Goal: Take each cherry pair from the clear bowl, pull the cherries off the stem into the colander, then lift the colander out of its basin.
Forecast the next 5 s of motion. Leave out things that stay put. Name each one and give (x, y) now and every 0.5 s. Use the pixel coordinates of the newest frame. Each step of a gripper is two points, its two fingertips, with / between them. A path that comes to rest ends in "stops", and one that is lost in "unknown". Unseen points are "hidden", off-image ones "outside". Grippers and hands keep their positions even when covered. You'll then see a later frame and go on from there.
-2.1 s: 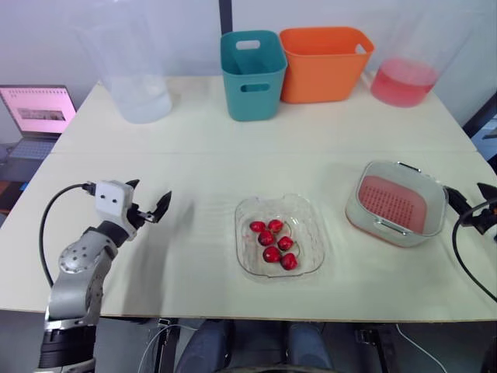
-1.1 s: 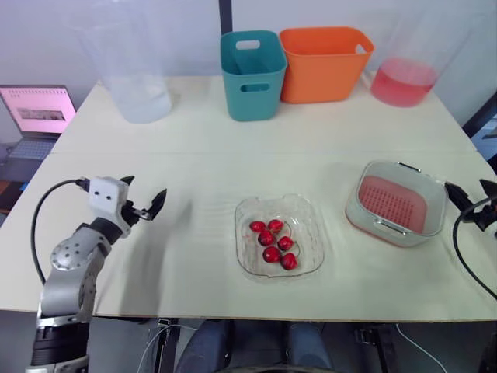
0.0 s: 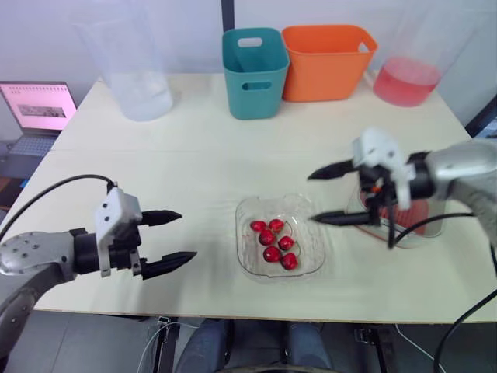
red cherry: (266, 238) (266, 238) (266, 238) (269, 238) (275, 237) (275, 237) (273, 240) (274, 237) (273, 203) (270, 175) (264, 167)
red cherry: (257, 226) (257, 226) (258, 226) (259, 231) (258, 242) (258, 242) (256, 251) (257, 241) (254, 205) (249, 175) (243, 170)
green forked cherry stem: (256, 236) (256, 236) (256, 236) (258, 233) (263, 228) (263, 228) (261, 236) (262, 229) (262, 194) (261, 164) (255, 155)
left gripper: (182, 215)/(197, 253) (189, 211)/(205, 248) (195, 209)/(210, 248) (195, 208)/(212, 246) (198, 209)/(215, 247) (200, 216)/(213, 256) (201, 213)/(214, 253) (200, 211)/(215, 250) (209, 169)/(225, 206) (219, 135)/(235, 170) (238, 132)/(249, 163)
right gripper: (307, 178)/(308, 218) (276, 211)/(278, 231) (268, 220)/(270, 232) (271, 216)/(270, 226) (273, 207)/(274, 229) (278, 222)/(277, 246) (271, 229)/(271, 239) (271, 229)/(270, 232) (271, 194)/(270, 198) (270, 164)/(269, 168) (262, 155)/(261, 160)

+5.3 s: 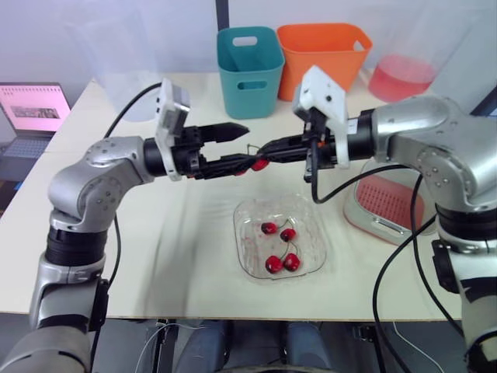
red cherry: (259, 162) (257, 164) (250, 142) (252, 140) (257, 146) (262, 152) (324, 146) (380, 156) (395, 189) hidden hidden
red cherry: (238, 166) (236, 167) (227, 148) (226, 146) (228, 149) (230, 152) (229, 154) (232, 160) (236, 163) (237, 148) (238, 149)
green forked cherry stem: (251, 150) (249, 151) (241, 127) (242, 124) (246, 127) (249, 130) (245, 136) (246, 145) (250, 150) (251, 131) (252, 131)
left gripper: (250, 130)/(257, 159) (254, 139)/(255, 146) (244, 116)/(245, 119) (245, 112)/(246, 115) (250, 114)/(251, 117) (255, 117)/(256, 120) (250, 122)/(251, 125) (251, 131)/(252, 134) (256, 136)/(257, 139) (257, 114)/(258, 117) (258, 115)/(258, 118)
right gripper: (258, 150)/(257, 155) (257, 147)/(255, 159) (261, 139)/(255, 163) (257, 141)/(250, 162) (251, 145)/(245, 161) (245, 149)/(240, 159) (309, 142)/(303, 151) (368, 152)/(360, 160) (386, 168)/(368, 182) (291, 152)/(275, 170) (248, 142)/(232, 158)

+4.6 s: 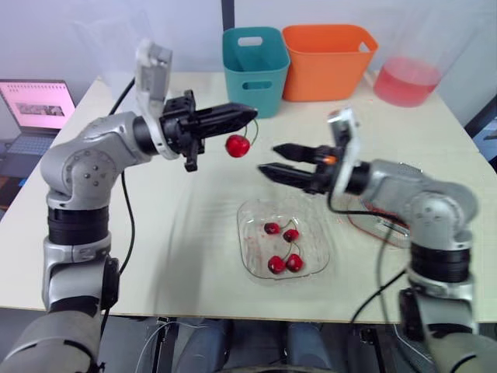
red cherry: (238, 145) (238, 150) (241, 149) (243, 166) (252, 180) (295, 186) (337, 193) (371, 198) hidden hidden hidden
green forked cherry stem: (252, 127) (252, 132) (255, 131) (254, 132) (252, 134) (248, 140) (243, 147) (229, 158) (172, 193) (165, 211) (168, 213)
left gripper: (257, 110)/(258, 113) (258, 116)/(259, 119) (260, 116)/(261, 119) (260, 114)/(261, 118) (259, 115)/(260, 118) (255, 122)/(255, 126) (250, 130)/(251, 133) (234, 143)/(235, 146) (173, 180)/(174, 183) (167, 200)/(167, 203) (158, 165)/(173, 184)
right gripper: (273, 148)/(257, 167) (241, 140)/(226, 155) (229, 145)/(217, 154) (231, 162)/(222, 169) (243, 176)/(237, 182) (300, 171)/(288, 181) (356, 167)/(338, 180) (373, 166)/(353, 185) (231, 181)/(221, 212) (229, 192)/(221, 223) (309, 177)/(297, 202)

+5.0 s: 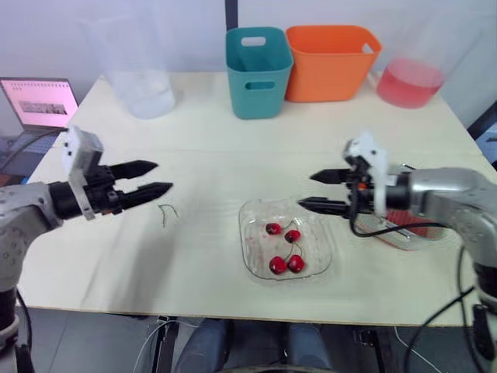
red cherry: (292, 236) (290, 235) (288, 235) (283, 236) (271, 242) (272, 241) (271, 240) (271, 233) (269, 208) (267, 183) (266, 162)
red cherry: (273, 228) (271, 228) (268, 228) (263, 231) (252, 239) (252, 239) (252, 239) (251, 235) (250, 212) (249, 189) (247, 170)
green forked cherry stem: (290, 225) hidden hidden hidden (265, 229) (267, 227) (265, 228) (264, 223) (264, 196) (263, 170) (263, 148)
left gripper: (158, 165)/(173, 184) (192, 194)/(201, 220) (219, 216)/(224, 248) (220, 213)/(226, 245) (219, 211)/(226, 243) (215, 208)/(221, 240) (219, 208)/(224, 240) (222, 201)/(228, 230) (239, 177)/(243, 197) (256, 153)/(258, 164) (269, 133)/(270, 137)
right gripper: (309, 177)/(297, 202) (288, 201)/(280, 222) (270, 221)/(267, 237) (262, 220)/(264, 234) (257, 206)/(264, 243) (272, 214)/(269, 254) (265, 226)/(267, 255) (266, 227)/(267, 237) (265, 202)/(266, 212) (264, 177)/(264, 187) (263, 156)/(263, 167)

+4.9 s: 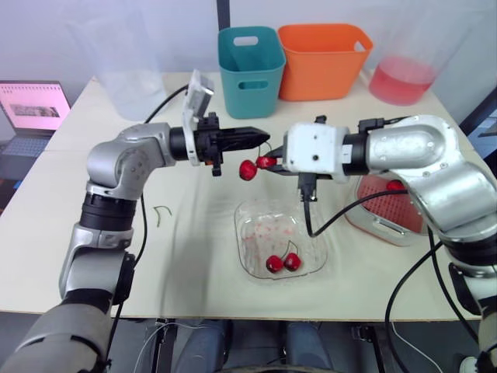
red cherry: (266, 162) (266, 162) (266, 163) (267, 161) (274, 160) (280, 163) (283, 166) (283, 163) (281, 186) (364, 180) (397, 193)
red cherry: (248, 170) (245, 170) (243, 168) (242, 164) (248, 163) (250, 162) (250, 165) (249, 165) (248, 157) (246, 161) (244, 165)
green forked cherry stem: (263, 148) (262, 148) (262, 148) (261, 145) (269, 145) (272, 145) (273, 146) (275, 145) (272, 142) (267, 148) (265, 151)
left gripper: (269, 134)/(270, 138) (266, 129)/(270, 137) (267, 135)/(269, 138) (266, 133)/(267, 136) (276, 131)/(277, 134) (280, 131)/(281, 134) (279, 131)/(280, 134) (280, 131)/(281, 134) (280, 123)/(281, 126) (275, 131)/(276, 133) (273, 136)/(274, 138)
right gripper: (263, 156)/(263, 167) (263, 156)/(263, 167) (265, 153)/(264, 171) (269, 141)/(262, 181) (264, 149)/(250, 174) (262, 157)/(251, 170) (264, 163)/(257, 172) (262, 161)/(259, 168) (264, 186)/(260, 193) (349, 177)/(342, 183) (396, 165)/(378, 177)

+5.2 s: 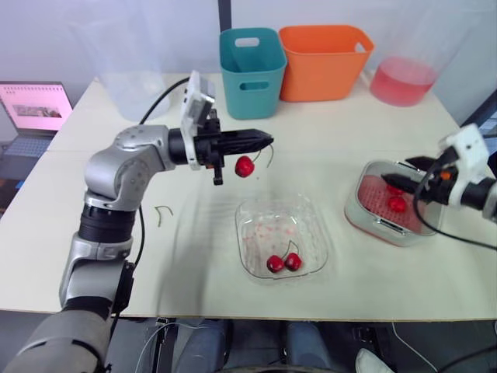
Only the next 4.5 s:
red cherry: (397, 204) hidden hidden (401, 200) (401, 200) (405, 201) hidden (396, 198) (410, 200) hidden
red cherry: (244, 166) (248, 160) (250, 156) (252, 156) (255, 176) (386, 156) (379, 197) hidden hidden hidden
green forked cherry stem: (163, 213) (163, 213) (162, 214) (162, 214) (162, 214) (164, 213) (164, 213) (153, 218) (163, 214) hidden
green forked cherry stem: (265, 152) (270, 145) (272, 142) (273, 140) (269, 135) (253, 153) (249, 160) (196, 180) (169, 215) (168, 220)
left gripper: (273, 137)/(274, 140) (276, 126)/(278, 130) (278, 122)/(280, 126) (277, 123)/(278, 126) (279, 113)/(280, 117) (262, 136)/(263, 139) (259, 144)/(259, 147) (202, 164)/(204, 167) (172, 197)/(182, 202) (198, 213)/(202, 234)
right gripper: (405, 160)/(381, 176) (282, 155)/(266, 173) (243, 148)/(228, 161) (231, 149)/(226, 154) (232, 170)/(228, 176) (368, 148)/(360, 152) (393, 168)/(365, 183) (301, 151)/(287, 182) (232, 197)/(227, 239) (281, 200)/(279, 239)

